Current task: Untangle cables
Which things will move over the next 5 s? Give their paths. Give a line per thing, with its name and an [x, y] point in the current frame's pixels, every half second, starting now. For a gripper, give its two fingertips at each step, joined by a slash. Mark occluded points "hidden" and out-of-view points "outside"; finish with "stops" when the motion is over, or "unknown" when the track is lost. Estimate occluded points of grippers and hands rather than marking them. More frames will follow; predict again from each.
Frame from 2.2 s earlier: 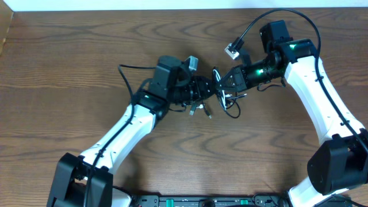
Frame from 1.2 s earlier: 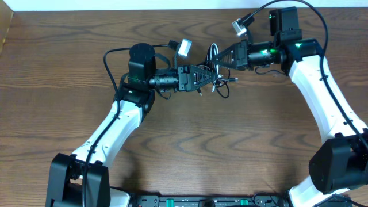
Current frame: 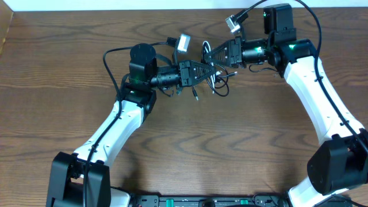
white cable: [210, 68] [213, 76] [209, 85] [209, 89] [205, 84] [192, 74] [189, 71] [195, 69] [202, 68] [205, 70] [212, 67]
black USB cable: [216, 74] [218, 80] [215, 91] [214, 93] [209, 90] [194, 78] [192, 72] [200, 72] [209, 73] [211, 73] [216, 75]
thin black cable: [210, 76] [212, 82] [211, 92] [210, 94] [204, 95] [182, 93] [194, 93] [206, 90] [213, 86] stops
robot's left gripper: [215, 70]/[216, 70] [217, 74]/[217, 74] [212, 88]/[212, 88] [212, 88]/[212, 89] [210, 83]/[210, 83] [192, 67]/[192, 67] [192, 65]/[192, 65] [196, 56]/[197, 55] [206, 50]/[206, 49] [212, 54]/[212, 53] [214, 55]/[214, 54]
robot's right gripper: [206, 58]/[206, 58] [210, 52]/[215, 55] [230, 63]/[238, 66] [213, 89]/[222, 88] [217, 95]/[221, 95] [248, 102]/[253, 103] [233, 96]/[241, 96] [230, 70]/[238, 68] [221, 74]/[228, 70] [212, 73]/[219, 66] [209, 69]/[209, 69]

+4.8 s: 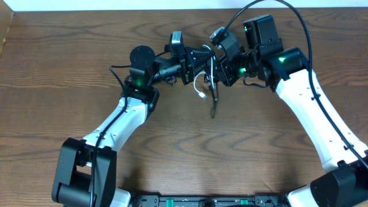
white cable: [207, 71] [224, 66] [235, 68] [233, 71] [234, 72] [236, 73] [237, 75] [237, 74] [235, 78] stops
black USB cable: [213, 74] [229, 73] [239, 72] [236, 73] [236, 73] [237, 74] [240, 75] [240, 75] [238, 79] stops
thin black cable: [213, 87] [224, 88] [234, 89] [232, 90] [232, 90] [234, 91] [235, 93] [235, 94] [233, 97] stops
robot's left gripper: [214, 54]/[214, 54] [210, 62]/[212, 57] [208, 79]/[211, 76] [213, 87]/[219, 81] [228, 79]/[232, 69] [236, 85]/[239, 77] [238, 91]/[241, 88] [238, 91]/[241, 91] [231, 85]/[235, 86] [235, 89]/[236, 92] [237, 90]/[239, 94]
robot's right gripper: [207, 70]/[210, 68] [230, 65]/[230, 65] [235, 66]/[235, 66] [234, 67]/[234, 67] [234, 67]/[234, 67] [235, 67]/[235, 67] [235, 68]/[235, 68] [234, 68]/[234, 68] [235, 74]/[235, 74] stops

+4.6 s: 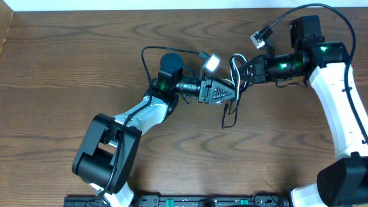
white cable: [235, 79] [237, 79] [238, 80] [240, 81] [265, 90] [240, 89] [218, 101] [205, 108] [205, 108] [208, 109] [211, 110]
black USB cable: [237, 80] [239, 81] [241, 81] [243, 82] [266, 91] [246, 91] [224, 101] [210, 107] [210, 107] [213, 109] [215, 111]
thin black cable: [233, 98] [234, 99] [235, 99] [236, 99] [252, 108] [238, 106] [216, 110] [204, 113] [204, 113] [206, 114] [208, 116]
robot's left gripper: [235, 91]/[236, 94] [240, 91]/[242, 96] [243, 90]/[244, 92] [240, 91]/[241, 91] [217, 96]/[218, 96] [197, 74]/[199, 73] [181, 75]/[183, 74] [189, 91]/[198, 90] [181, 99]/[192, 98] [188, 101]/[198, 100] [190, 102]/[195, 102]
robot's right gripper: [234, 74]/[234, 74] [233, 74]/[233, 74] [233, 74]/[233, 74] [235, 75]/[235, 75] [262, 78]/[262, 78] [240, 83]/[240, 83] [220, 94]/[240, 90] [240, 85]/[260, 86] stops

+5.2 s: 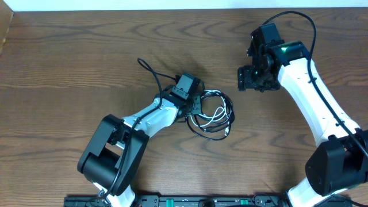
white cable: [212, 111] [217, 107] [201, 102] [213, 93] [232, 84] [246, 86] [243, 102] [239, 111] stops
black USB cable: [216, 112] [220, 108] [204, 103] [218, 92] [229, 80] [231, 81] [230, 100] [229, 110] [227, 112] stops
thin black cable: [209, 117] [212, 115] [197, 111] [207, 98] [216, 80] [213, 77] [196, 95] [191, 106] [196, 107] [198, 108] [200, 108]
robot's left gripper: [194, 106]/[194, 106] [202, 96]/[203, 96] [202, 89]/[203, 89] [213, 78]/[214, 78] [204, 64]/[204, 63] [175, 61]/[175, 61] [147, 72]/[147, 72] [159, 78]/[159, 78] [158, 85]/[163, 82] [157, 86]/[163, 82] [167, 87]/[174, 84]
robot's right gripper: [240, 85]/[260, 85] [224, 86]/[240, 84] [218, 88]/[230, 85] [215, 84]/[229, 82] [236, 87]/[250, 89] [261, 92]/[273, 94] [278, 95]/[293, 99] [258, 89]/[273, 91] [234, 94]/[244, 89] [233, 98]/[233, 98] [235, 79]/[235, 79]

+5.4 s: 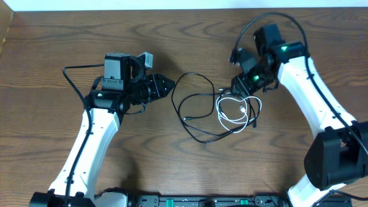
white cable: [237, 111] [237, 111] [237, 110] [223, 54] [239, 41] [260, 45] [251, 42] [253, 44] [249, 51] [238, 73] [236, 73]
black USB cable: [225, 112] [225, 112] [225, 112] [208, 85] [213, 82] [233, 97] stops
thin black cable: [200, 108] [200, 108] [200, 108] [191, 89] [199, 89] [217, 98] [216, 93] [223, 92] [221, 91] [195, 92] [189, 96]
robot's left gripper: [166, 86]/[174, 84] [166, 86]/[174, 83] [166, 85]/[174, 83] [165, 84]/[175, 81] [164, 83]/[176, 79] [166, 83]/[178, 79] [205, 80]/[223, 80] [229, 73]/[247, 72] [225, 78]/[226, 78] [172, 76]/[173, 76] [163, 84]/[176, 81]
robot's right gripper: [232, 92]/[243, 85] [228, 104]/[235, 95] [231, 99]/[231, 99] [245, 31]/[245, 31] outside [285, 6]/[285, 6] [270, 8]/[270, 8] [267, 13]/[267, 13] [282, 10]/[282, 10] outside [280, 28]/[297, 30]

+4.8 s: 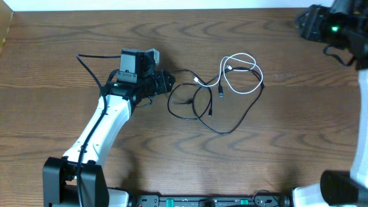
white cable: [236, 73] [236, 73] [236, 74] [235, 48] [264, 42] [316, 59] [352, 60] [365, 49] [358, 46] [350, 45] [352, 45]
robot's left gripper: [165, 81]/[174, 79] [162, 84]/[177, 81] [162, 84]/[177, 81] [162, 85]/[177, 81] [162, 84]/[177, 81] [162, 85]/[177, 81] [162, 86]/[177, 82] [162, 86]/[177, 82] [162, 86]/[177, 82] [162, 88]/[177, 84] [161, 99]/[176, 97]
robot's right gripper: [295, 19]/[309, 22] [255, 45]/[272, 40] [242, 66]/[244, 65] [247, 37]/[247, 37] outside outside outside outside outside [304, 25]/[326, 37] [264, 53]/[288, 55]

